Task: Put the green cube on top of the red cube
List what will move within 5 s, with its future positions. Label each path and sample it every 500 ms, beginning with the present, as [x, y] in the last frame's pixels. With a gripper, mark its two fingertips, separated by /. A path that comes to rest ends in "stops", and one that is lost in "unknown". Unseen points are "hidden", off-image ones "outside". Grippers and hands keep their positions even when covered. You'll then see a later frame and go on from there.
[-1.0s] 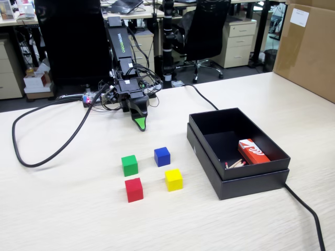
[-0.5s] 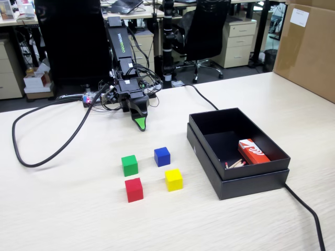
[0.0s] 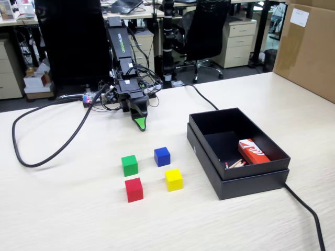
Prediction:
green cube: [130, 165] [130, 165] [130, 165] [130, 165] [130, 165] [130, 165] [130, 165] [130, 165] [130, 165] [130, 156] [132, 163]
robot gripper: [143, 130]/[144, 117] [143, 130]/[144, 117] [143, 130]/[144, 117] [143, 130]/[144, 117] [142, 130]/[144, 118] [139, 134]/[143, 128] [134, 148]/[138, 148] [129, 162]/[133, 167] [129, 165]/[131, 174] [129, 157]/[131, 166] [131, 164]/[133, 174]

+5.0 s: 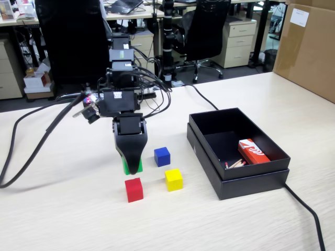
green cube: [132, 163] [133, 167] [133, 172] [133, 175] [133, 176] stops
robot gripper: [131, 164]/[133, 174] [132, 168]/[133, 178] [132, 173]/[134, 183] [134, 163]/[136, 168] [138, 143]/[139, 141] [141, 123]/[142, 113] [148, 119]/[151, 112] [149, 125]/[151, 117] [147, 130]/[148, 118] stops

